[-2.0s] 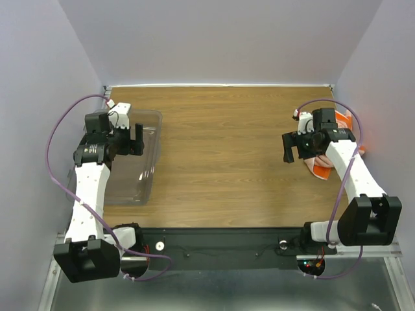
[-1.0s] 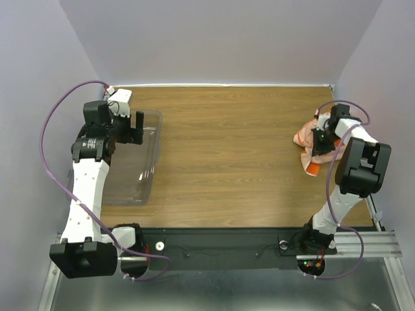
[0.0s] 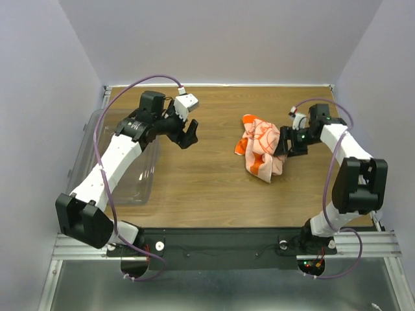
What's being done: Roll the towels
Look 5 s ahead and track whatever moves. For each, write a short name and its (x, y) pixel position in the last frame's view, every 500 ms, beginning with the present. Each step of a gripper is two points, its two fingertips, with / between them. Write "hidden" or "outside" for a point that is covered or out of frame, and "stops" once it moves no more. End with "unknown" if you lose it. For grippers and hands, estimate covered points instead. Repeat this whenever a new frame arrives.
orange Doraemon towel: (263, 148) (263, 148) (266, 148) (273, 146) (281, 145) (281, 144) (282, 144) (283, 137) (270, 148) (261, 157) (260, 159)
robot's left gripper: (185, 127)/(198, 140) (202, 130)/(211, 137) (233, 143)/(239, 148) (243, 148)/(243, 148) (242, 134)/(249, 141) (252, 149)/(258, 155) (265, 150)/(267, 152) (250, 137)/(250, 137) (223, 114)/(223, 114) (214, 122)/(214, 122) (203, 120)/(212, 124)
robot's right gripper: (273, 156)/(285, 156) (273, 140)/(287, 137) (275, 144)/(275, 144) (290, 133)/(290, 133) (297, 132)/(297, 132) (295, 134)/(295, 134) (295, 134)/(295, 134) (312, 129)/(312, 129) (301, 140)/(302, 140) (292, 142)/(304, 139) (283, 139)/(295, 137)

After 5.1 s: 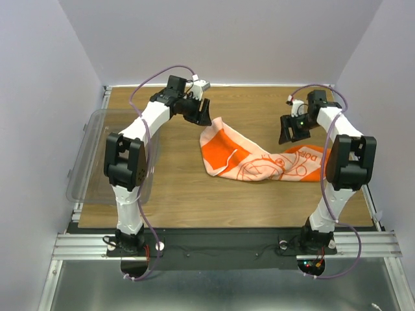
orange Doraemon towel: (260, 159) (259, 159) (261, 165) (262, 170) (262, 170) (262, 170) (262, 170) (262, 170) (262, 170) (264, 165) (261, 146)
robot's left gripper: (203, 120)/(212, 124) (202, 118)/(211, 122) (199, 117)/(209, 122) (199, 118)/(208, 122) (196, 123)/(205, 128) (192, 144)/(199, 153) (207, 160)/(211, 172) (218, 166)/(221, 176) (219, 170)/(219, 170) (213, 169)/(213, 169) (218, 142)/(218, 142)
robot's right gripper: (280, 143)/(292, 141) (278, 161)/(278, 161) (281, 207)/(285, 196) (269, 161)/(276, 154) (272, 169)/(280, 159) (273, 170)/(273, 170) (275, 152)/(279, 149) (267, 170)/(274, 164) (270, 172)/(270, 172) (291, 145)/(291, 145) (321, 124)/(321, 124)

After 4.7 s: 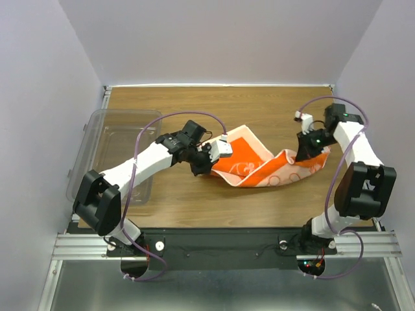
orange Doraemon towel: (265, 163) (259, 134) (263, 129) (261, 147) (258, 154) stops
robot's left gripper: (210, 172)/(210, 172) (217, 113)/(217, 113) (207, 122)/(207, 122) (224, 107)/(224, 107) (209, 102)/(219, 111) (212, 134)/(215, 140) (212, 150)/(216, 158) (211, 154)/(213, 157) (202, 139)/(202, 140) (186, 104)/(195, 113) (212, 148)/(215, 153)
robot's right gripper: (297, 159)/(297, 159) (328, 102)/(328, 102) (336, 106)/(336, 106) (332, 113)/(332, 113) (308, 115)/(324, 116) (296, 152)/(303, 150) (292, 170)/(298, 169) (293, 176)/(300, 175) (296, 177)/(302, 176) (295, 162)/(303, 160) (299, 168)/(304, 166)

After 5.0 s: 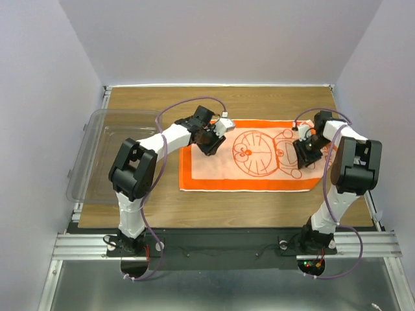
orange Doraemon towel: (255, 155) (249, 163) (249, 163) (240, 162) (232, 161) (230, 161) (230, 161) (230, 161) (248, 162) (253, 165) (253, 165)
robot's left gripper: (212, 148)/(215, 153) (201, 160)/(205, 165) (209, 146)/(214, 153) (208, 152)/(214, 158) (202, 142)/(208, 147) (201, 131)/(208, 136) (207, 141)/(213, 146) (205, 149)/(211, 153) (202, 150)/(207, 153) stops
robot's right gripper: (299, 168)/(304, 166) (277, 185)/(282, 181) (313, 151)/(326, 149) (312, 175)/(315, 175) (265, 151)/(265, 151) (263, 153)/(270, 150) (270, 164)/(277, 158) (272, 166)/(272, 166) (327, 176)/(327, 176) (336, 171)/(347, 169) (324, 151)/(333, 151)

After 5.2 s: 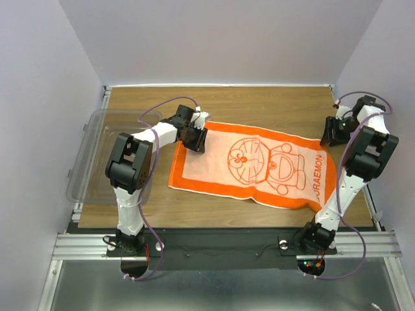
robot's left gripper: (200, 149)/(205, 151) (201, 150)/(206, 152) (201, 150)/(206, 152) (201, 149)/(206, 152) (201, 149)/(206, 151) (202, 148)/(207, 150) (202, 148)/(207, 150) (201, 148)/(206, 150) (182, 147)/(187, 148) (183, 105)/(192, 110) (182, 120)/(188, 124)
robot's right gripper: (321, 144)/(329, 146) (315, 146)/(324, 148) (321, 147)/(330, 148) (311, 149)/(311, 149) (287, 169)/(293, 167) (291, 160)/(296, 158) (289, 169)/(292, 168) (307, 146)/(307, 146) (323, 137)/(323, 137) (330, 136)/(330, 136) (333, 132)/(333, 132)

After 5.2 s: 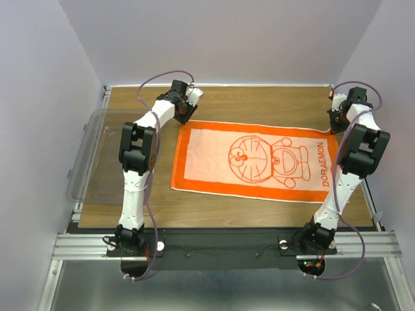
orange Doraemon towel: (256, 161) (256, 159) (255, 158) (257, 156) (261, 153) (262, 154) (262, 162) (262, 168) stops
robot's left gripper: (181, 118)/(187, 122) (182, 116)/(187, 120) (184, 118)/(184, 118) (183, 115)/(183, 115) (184, 109)/(184, 109) (180, 115)/(180, 115) (176, 130)/(176, 130) (176, 155)/(176, 155) (176, 154)/(176, 154) (177, 156)/(177, 156) (177, 167)/(177, 167)
robot's right gripper: (333, 133)/(333, 133) (332, 133)/(332, 133) (331, 133)/(331, 133) (335, 122)/(335, 122) (338, 125)/(338, 125) (343, 124)/(343, 124) (347, 142)/(347, 142) (341, 159)/(341, 159) (345, 162)/(345, 162) (343, 169)/(343, 169) (347, 172)/(347, 172)

